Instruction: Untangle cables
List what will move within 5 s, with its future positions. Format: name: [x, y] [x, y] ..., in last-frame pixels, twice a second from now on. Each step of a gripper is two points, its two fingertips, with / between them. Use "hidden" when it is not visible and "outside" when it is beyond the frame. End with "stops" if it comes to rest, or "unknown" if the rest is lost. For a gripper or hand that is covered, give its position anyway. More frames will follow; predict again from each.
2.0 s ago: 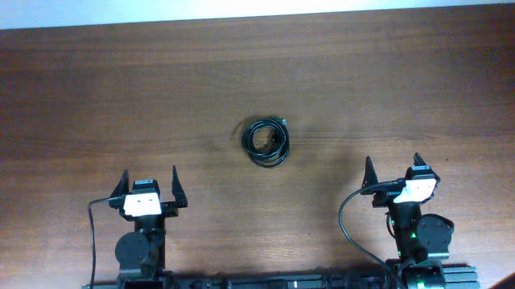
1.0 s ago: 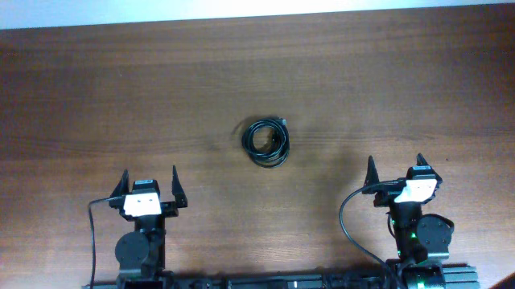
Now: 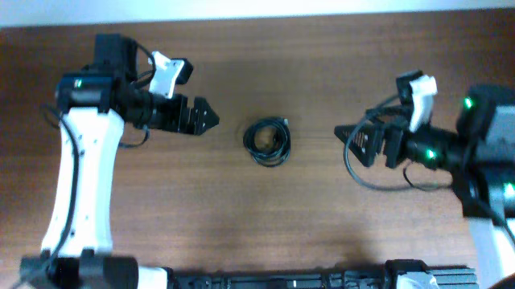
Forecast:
black cable: [266, 140] [267, 141] [264, 118] [259, 79] [253, 40] [216, 68] [209, 52] [208, 62] [221, 95] [211, 108] [178, 65]
black cable: [266, 142] [267, 143] [269, 138] [270, 129] [271, 120] [270, 119] [266, 120] [264, 124] stops
black cable: [266, 143] [267, 143] [269, 139] [270, 130] [272, 122] [271, 121] [270, 121] [267, 126] stops
left gripper: [219, 120]/[216, 123] [242, 129]/[239, 135] [237, 103]/[235, 107] [212, 51]/[214, 54] [187, 0]/[193, 0] outside outside [143, 29]/[151, 42] [181, 37]/[180, 52] [194, 37]/[185, 69] [156, 11]/[159, 23]
right gripper: [335, 131]/[340, 128] [297, 136]/[299, 128] [280, 133]/[281, 124] [277, 125]/[278, 116] [274, 117]/[275, 108] [253, 120]/[254, 106] [216, 93]/[217, 87] [218, 91]/[219, 87] [223, 77]/[224, 72] [201, 88]/[202, 83] [221, 105]/[222, 98]

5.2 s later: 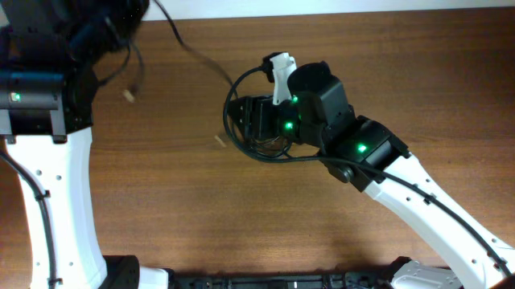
black cable: [165, 48] [20, 28] [40, 28] [80, 60] [84, 58] [105, 28] [121, 55] stops
black cable: [264, 128] [264, 128] [264, 128] [264, 128] [264, 128] [264, 128] [264, 128] [264, 128] [264, 128] [291, 92] [294, 65]
black cable: [267, 130] [267, 130] [267, 130] [267, 130] [267, 130] [267, 130] [267, 130] [267, 130] [267, 130] [288, 113] [300, 105]
left gripper: [141, 0]/[148, 5] outside [95, 13]/[105, 24] [92, 75]/[96, 90] [86, 77]/[87, 96] [133, 31]/[122, 59] [97, 34]/[105, 47] [216, 50]/[225, 73] [274, 101]/[266, 112] [280, 59]/[274, 69] [283, 34]/[278, 43]
right gripper: [229, 112]/[230, 104] [262, 136]/[264, 122] [262, 140]/[264, 125] [262, 140]/[264, 125] [262, 140]/[264, 125] [262, 140]/[264, 125] [261, 140]/[262, 125] [359, 117]/[362, 109] [363, 116]/[367, 108] stops

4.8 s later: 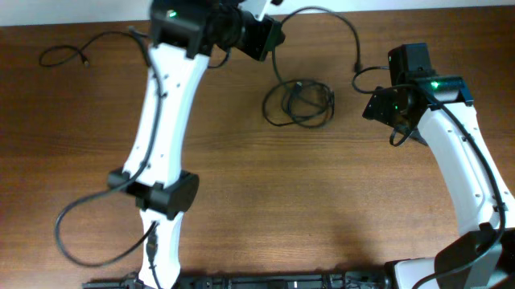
black cable: [307, 71] [274, 56] [68, 92] [90, 104] [98, 117] [98, 118] [95, 114] [114, 128] stops
left gripper: [283, 34]/[278, 43] outside outside [71, 87]/[66, 96] [87, 127]/[80, 142] [87, 127]/[79, 136] [92, 109]/[96, 124] [61, 124]/[50, 144] [116, 110]/[112, 128] [123, 110]/[121, 129] [127, 113]/[126, 130]

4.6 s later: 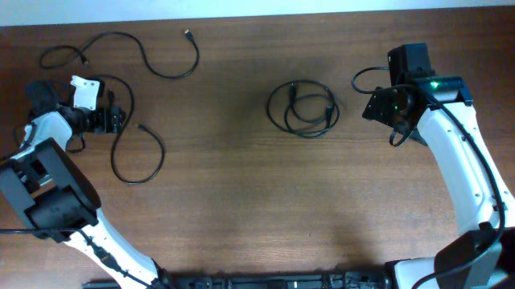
black cable: [116, 128] [111, 130] [106, 131] [101, 132] [97, 126] [93, 119] stops
black cable: [303, 108] [303, 108] [303, 108] [303, 108] [303, 108] [303, 108] [303, 108] [303, 108] [303, 108] [303, 108] [303, 119]
left gripper: [122, 111]/[121, 130] [129, 114]/[127, 130] [135, 117]/[134, 130] [142, 120]/[140, 130] [104, 116]/[104, 127] [66, 112]/[68, 124] [66, 98]/[70, 110] [123, 71]/[127, 82] [206, 68]/[206, 81] [328, 103]/[317, 123] [336, 132]/[321, 148]
right gripper: [363, 116]/[367, 108] [363, 116]/[367, 108] [363, 116]/[367, 108] [363, 116]/[367, 108] [363, 116]/[367, 108] [363, 116]/[367, 108] [363, 116]/[367, 108] [363, 116]/[367, 108] [371, 114]/[376, 106] [392, 108]/[398, 100] [430, 122]/[435, 113]

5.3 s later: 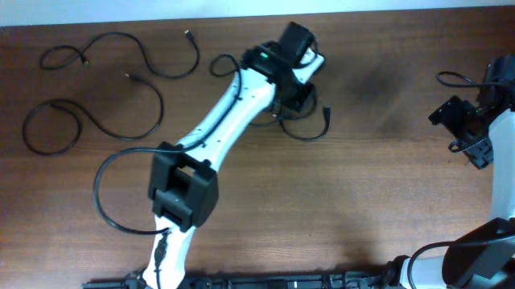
black cable: [291, 111] [109, 100] [40, 183] [44, 198] [48, 214] stops
left gripper: [312, 98]/[301, 111] [90, 32]/[101, 56] outside outside [10, 151]/[8, 170] [192, 50]/[201, 72] [196, 58]/[196, 98] [194, 60]/[195, 101] [192, 63]/[194, 105] stops
right gripper: [430, 122]/[435, 113] [430, 122]/[435, 113] [430, 122]/[435, 113] [430, 122]/[435, 113] [430, 122]/[435, 113] [430, 122]/[435, 113] [391, 157]/[385, 141] [379, 162]/[395, 150] [368, 167]/[406, 158] [361, 163]/[408, 157] [361, 159]/[408, 153]

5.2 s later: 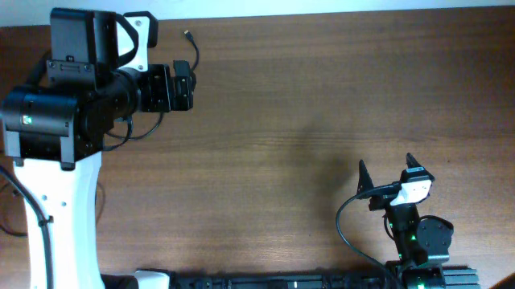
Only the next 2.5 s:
left gripper: [192, 64]/[193, 106] [187, 163]/[189, 200] [130, 166]/[179, 164] stops

